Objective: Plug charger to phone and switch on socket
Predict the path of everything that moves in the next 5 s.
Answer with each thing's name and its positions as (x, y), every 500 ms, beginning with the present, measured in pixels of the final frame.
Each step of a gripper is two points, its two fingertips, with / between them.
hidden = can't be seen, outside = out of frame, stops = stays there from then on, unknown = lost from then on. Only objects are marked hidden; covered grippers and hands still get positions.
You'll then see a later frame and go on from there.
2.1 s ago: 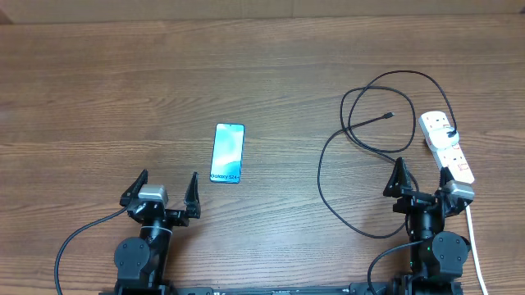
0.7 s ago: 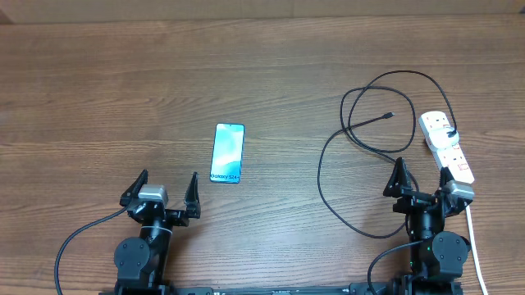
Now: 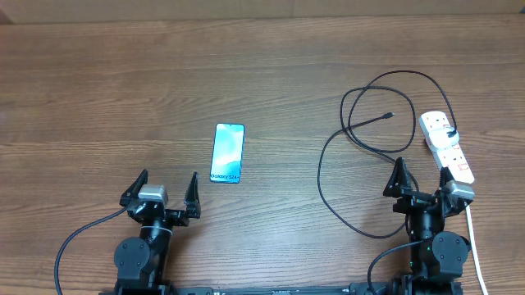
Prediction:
robot's left gripper: (146, 172)/(190, 175) (146, 172)/(190, 175) (146, 172)/(190, 175) (146, 172)/(190, 175) (155, 172)/(197, 178) (151, 163)/(196, 171) (175, 134)/(218, 142) (202, 123)/(244, 132) (209, 134)/(248, 142) (206, 146)/(243, 151) (207, 151)/(242, 155)

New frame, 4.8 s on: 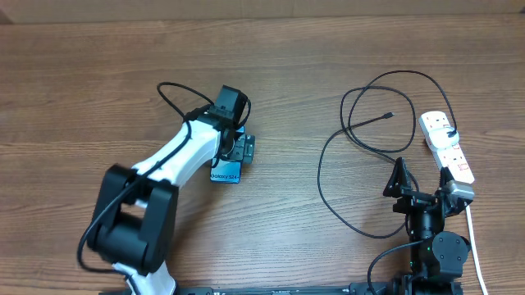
blue-screen smartphone: (227, 153) (228, 154) (228, 154) (229, 154) (230, 155) (230, 155) (234, 154) (242, 155) (243, 159) (243, 153) (248, 151)
robot's left gripper: (206, 148)/(242, 153) (210, 152)/(242, 155) (214, 155)/(240, 156) (215, 155)/(239, 156) (216, 155)/(238, 155) (216, 157)/(238, 157) (219, 155)/(242, 154) (231, 155)/(254, 153) (231, 165)/(254, 162) (231, 156)/(255, 152) (235, 156)/(261, 150)

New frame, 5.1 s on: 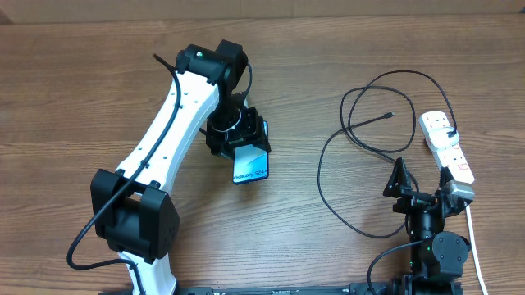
blue-screen smartphone: (249, 152) (263, 152) (263, 146) (255, 133) (241, 118) (240, 116) (249, 122) (265, 127) (273, 129) stops
robot's left gripper: (238, 156)/(263, 150) (251, 156)/(275, 147) (253, 151)/(277, 143) (239, 134)/(264, 129) (228, 121)/(253, 117) (227, 120)/(252, 115) (238, 128)/(262, 120) (259, 136)/(282, 124) (264, 134)/(286, 122) stops
robot's right gripper: (401, 160)/(442, 168) (401, 160)/(442, 168) (401, 160)/(442, 168) (401, 160)/(442, 169) (401, 160)/(442, 168) (401, 160)/(442, 168) (395, 160)/(428, 167) (387, 161)/(410, 167) (351, 184)/(363, 178) (345, 187)/(359, 185) (353, 183)/(375, 193)

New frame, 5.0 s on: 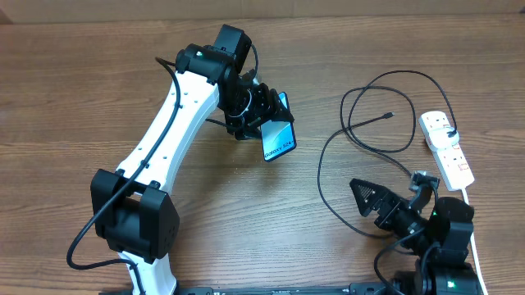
blue-screen smartphone: (274, 127) (275, 125) (276, 123) (276, 120) (277, 117) (277, 117) (276, 116) (274, 115) (271, 117) (261, 124) (247, 138)
robot's left gripper: (264, 134)/(286, 121) (265, 131)/(287, 118) (266, 130)/(287, 117) (268, 124)/(289, 111) (267, 124)/(288, 110) (267, 124)/(288, 110) (265, 123)/(286, 110) (264, 123)/(285, 110) (261, 107)/(291, 87) (172, 84)/(205, 59) (91, 154)/(141, 128)
robot's right gripper: (353, 183)/(375, 193) (347, 169)/(367, 168) (293, 164)/(317, 161) (276, 135)/(298, 136) (271, 117)/(288, 120) (276, 119)/(286, 121) (275, 123)/(280, 124) (278, 124)/(279, 124) (276, 127)/(276, 127) (266, 132)/(266, 132) (257, 144)/(257, 144)

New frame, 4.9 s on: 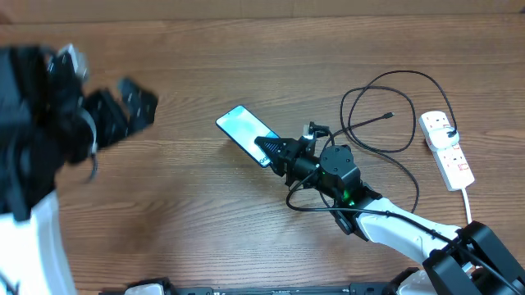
blue-screen smartphone: (248, 136) (242, 146) (241, 150) (240, 155) (235, 161) (228, 166) (224, 166) (222, 165) (213, 163) (228, 177) (232, 179)
robot's left gripper: (103, 133)/(149, 107) (95, 238)/(137, 203) (185, 189)/(193, 157) (204, 176)/(204, 144) (214, 166)/(214, 145) (219, 163)/(219, 152) (218, 160)/(218, 154) (217, 158)/(217, 157) (206, 156)/(206, 156) (221, 169)/(221, 169) (227, 171)/(227, 171)
robot's right gripper: (258, 142)/(258, 142) (253, 150)/(253, 151) (252, 157)/(252, 157) (250, 160)/(250, 160) (239, 167)/(239, 167) (232, 169)/(232, 169) (230, 170)/(230, 170) (229, 166)/(230, 173) (234, 165)/(245, 191) (255, 155)/(280, 163) (339, 123)/(369, 147)

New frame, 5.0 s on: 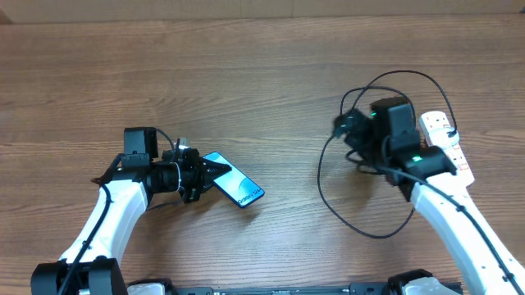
blue-screen smartphone: (232, 179) (247, 162) (262, 152) (272, 149) (273, 148) (273, 148) (273, 148) (274, 148) (275, 147) (258, 142) (234, 131)
black charger cable: (381, 143) (381, 143) (381, 143) (381, 143) (381, 143) (381, 143) (381, 143) (381, 143) (381, 143) (381, 146) (371, 162)
robot's left gripper: (227, 171)/(227, 171) (242, 147)/(242, 147) (267, 144)/(267, 144) (278, 140)/(278, 140) (278, 140)/(278, 140) (278, 140)/(278, 140) (278, 140)/(278, 140) (278, 139)/(278, 139) (278, 139)/(278, 138) (257, 130)/(257, 130) (234, 121)/(234, 120)
robot's right gripper: (339, 123)/(369, 147) (346, 117)/(373, 144) (344, 116)/(370, 143) (356, 126)/(382, 155) (360, 121)/(387, 150) (371, 112)/(390, 131) (373, 107)/(387, 123) (379, 110)/(385, 116) (382, 115)/(382, 115) (363, 99)/(363, 99) (308, 156)/(308, 156)

